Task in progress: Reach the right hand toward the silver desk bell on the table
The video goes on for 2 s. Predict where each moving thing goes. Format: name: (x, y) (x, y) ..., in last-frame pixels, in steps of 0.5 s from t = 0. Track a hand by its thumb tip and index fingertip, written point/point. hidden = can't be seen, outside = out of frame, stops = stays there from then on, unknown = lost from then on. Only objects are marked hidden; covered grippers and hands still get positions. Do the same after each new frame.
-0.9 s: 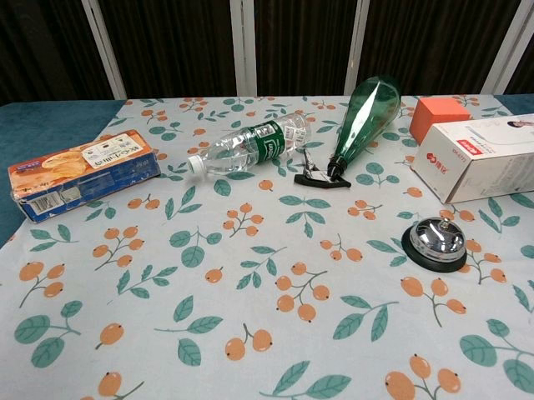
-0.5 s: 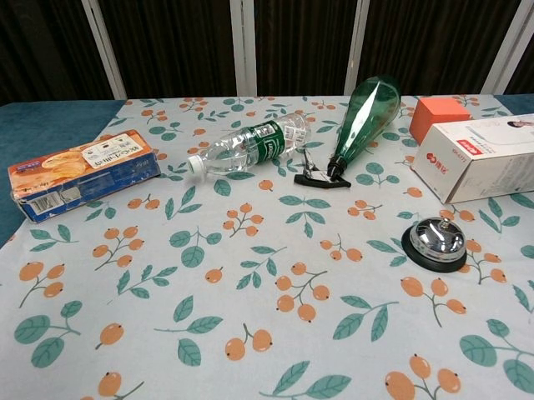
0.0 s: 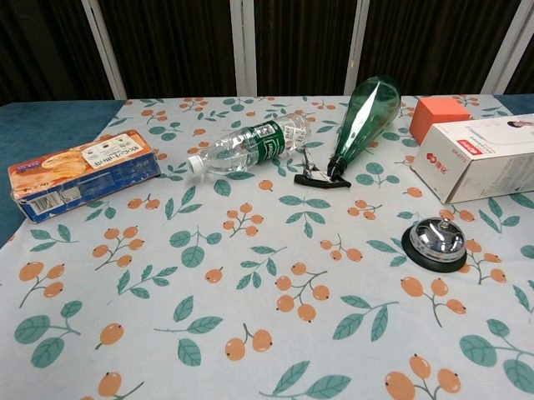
five-fingered robot hand with orange fingertips: outside (532, 193)/(517, 157) (506, 225)/(448, 191) (490, 248)/(424, 215) (485, 266)/(419, 234)

